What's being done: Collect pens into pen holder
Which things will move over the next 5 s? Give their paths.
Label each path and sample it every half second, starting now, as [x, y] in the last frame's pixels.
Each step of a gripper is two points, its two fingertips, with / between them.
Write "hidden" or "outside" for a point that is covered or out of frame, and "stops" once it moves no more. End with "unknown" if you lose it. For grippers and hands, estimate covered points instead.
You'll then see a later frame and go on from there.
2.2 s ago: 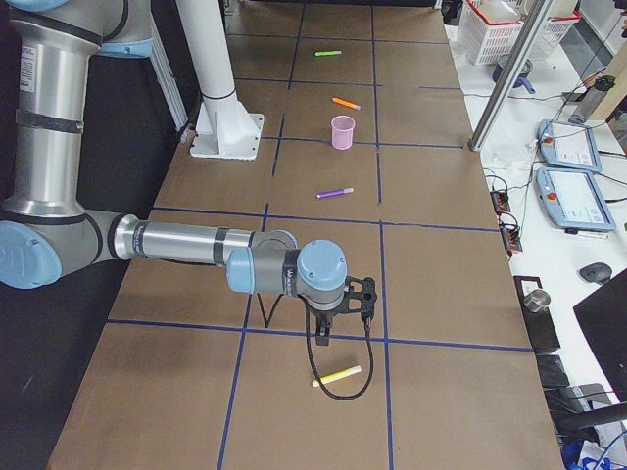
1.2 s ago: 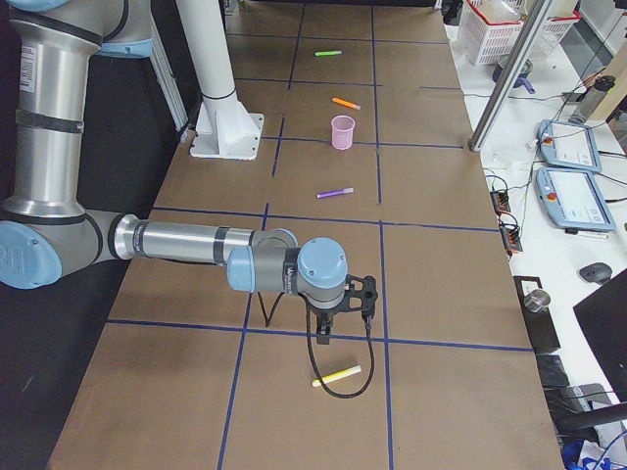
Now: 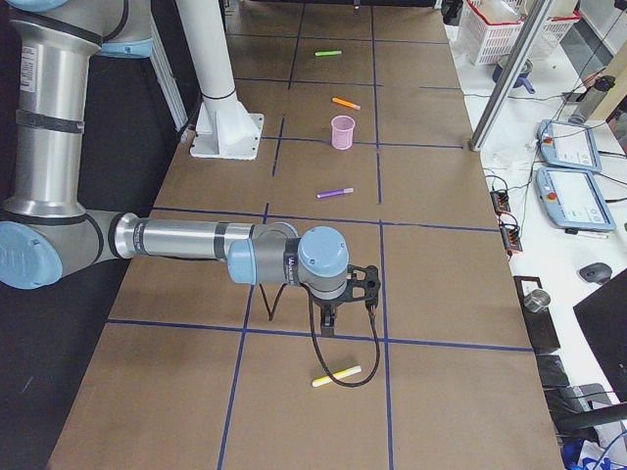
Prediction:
robot's left gripper: [356, 8]/[355, 15] [354, 19]/[353, 27] [352, 24]/[350, 32] [346, 31]/[344, 39] [339, 41]/[339, 50] [336, 45]/[336, 54] [335, 48]/[335, 58] [335, 51]/[335, 60] stops

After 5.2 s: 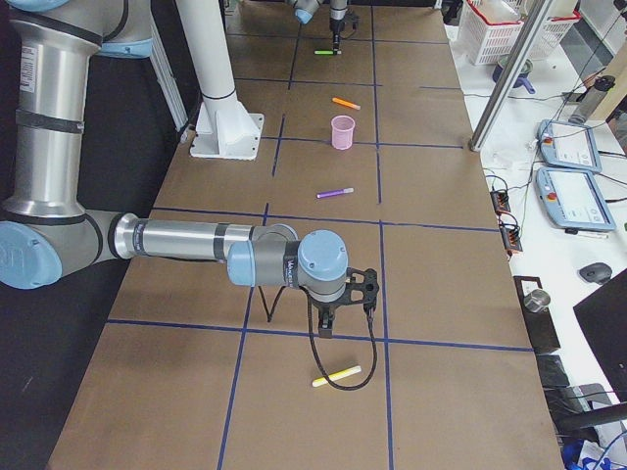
green pen: [327, 52] [336, 53] [354, 54] [367, 62] [363, 76] [358, 91] [355, 102] [354, 109] hidden hidden hidden
robot's left gripper: [334, 54]/[334, 56] [338, 54]/[338, 56] [361, 55]/[360, 56] [379, 61]/[377, 62] [371, 74]/[368, 75] [364, 84]/[361, 85] [362, 97]/[359, 98] [358, 106]/[355, 107] [353, 113]/[350, 114] [354, 112]/[345, 116] [362, 103]/[346, 109]

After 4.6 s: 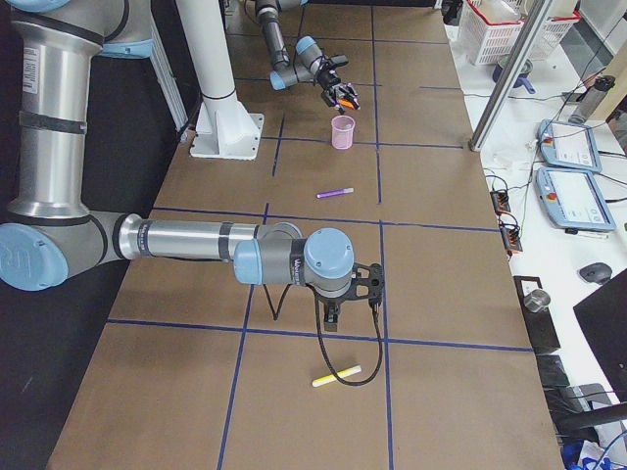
robot's left gripper: [355, 112]/[344, 116] [364, 101]/[348, 108] [374, 87]/[360, 95] [382, 77]/[371, 86] [381, 70]/[370, 78] [380, 69]/[370, 77] stops
robot's right gripper: [335, 285]/[333, 321] [334, 291]/[333, 327] [335, 329]/[341, 365] [339, 358]/[346, 394] [346, 352]/[357, 386] [345, 357]/[357, 389] [345, 358]/[356, 388] [346, 358]/[357, 387] [347, 363]/[355, 382] [350, 368]/[353, 377] [350, 368]/[353, 375]

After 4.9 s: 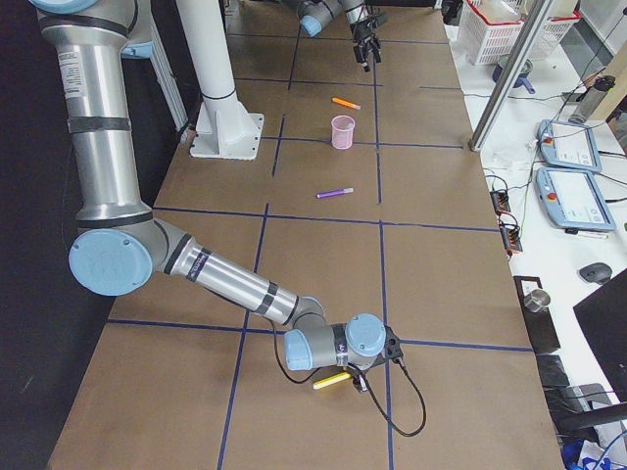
yellow pen: [337, 378] [343, 367] [354, 339] [377, 275] [400, 210] [398, 151] [379, 96] [370, 95] [362, 99] [355, 104] [350, 111]
robot's left gripper: [378, 66]/[367, 74] [378, 66]/[367, 74] [378, 66]/[367, 74] [378, 66]/[367, 74] [377, 67]/[367, 75] [376, 71]/[367, 80] [374, 74]/[365, 83] stops
robot's right gripper: [350, 369]/[353, 375] [353, 364]/[356, 369] [363, 344]/[365, 349] [389, 293]/[391, 298] [412, 211]/[414, 216] [422, 140]/[424, 145] [396, 84]/[398, 89] [365, 78]/[366, 81] [361, 91]/[363, 94] [362, 95]/[363, 98] [356, 103]/[358, 106]

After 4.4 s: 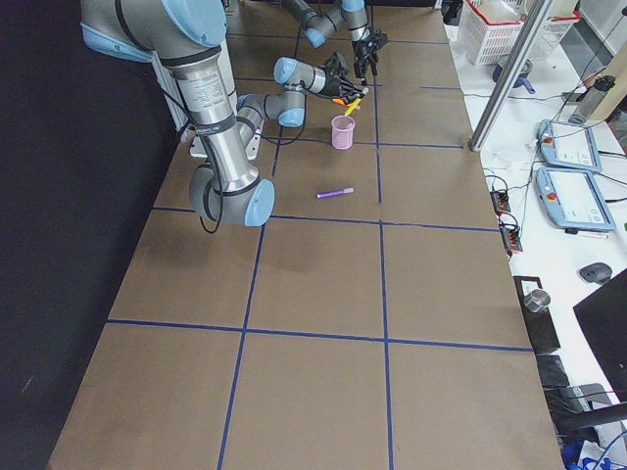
yellow pen: [356, 103] [351, 110] [345, 117] [342, 123] stops
robot's left gripper: [373, 78]/[364, 88] [373, 78]/[364, 88] [373, 79]/[363, 89] [373, 80]/[363, 89] [371, 82]/[361, 91] [364, 89]/[355, 99] [359, 96]/[350, 106] [358, 100]/[349, 110] [356, 103]/[348, 112] stops
robot's right gripper: [362, 94]/[363, 97] [357, 101]/[358, 104] [354, 109]/[355, 112] [351, 101]/[356, 114] [354, 95]/[361, 112] [364, 113]/[367, 131] [360, 131]/[360, 149] stops

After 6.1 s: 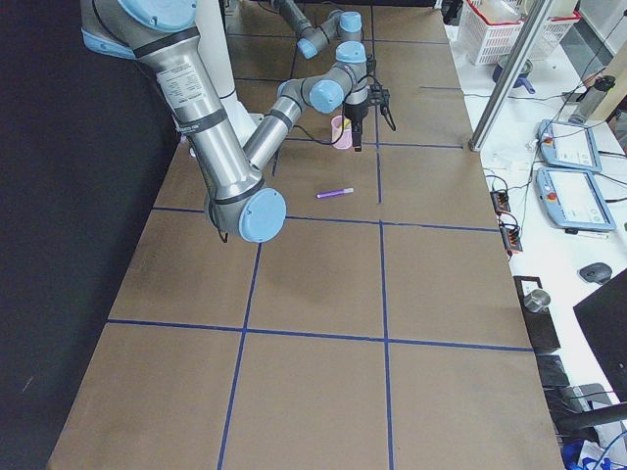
robot's left gripper: [349, 105]/[347, 107] [364, 86]/[362, 88] [371, 72]/[369, 73] [363, 80]/[360, 81] [353, 97]/[350, 97] [355, 106]/[353, 107] [358, 111]/[356, 112] [356, 115]/[352, 117] [362, 108]/[348, 112] [382, 94]/[369, 99] [399, 74]/[388, 79]
robot's right gripper: [359, 132]/[358, 150] [357, 138]/[356, 156] [350, 146]/[348, 165] [345, 156]/[342, 174] [343, 162]/[342, 180] [343, 163]/[342, 181] [343, 164]/[342, 182] [344, 164]/[342, 182] [344, 165]/[342, 183] [344, 167]/[343, 185] [345, 171]/[345, 189]

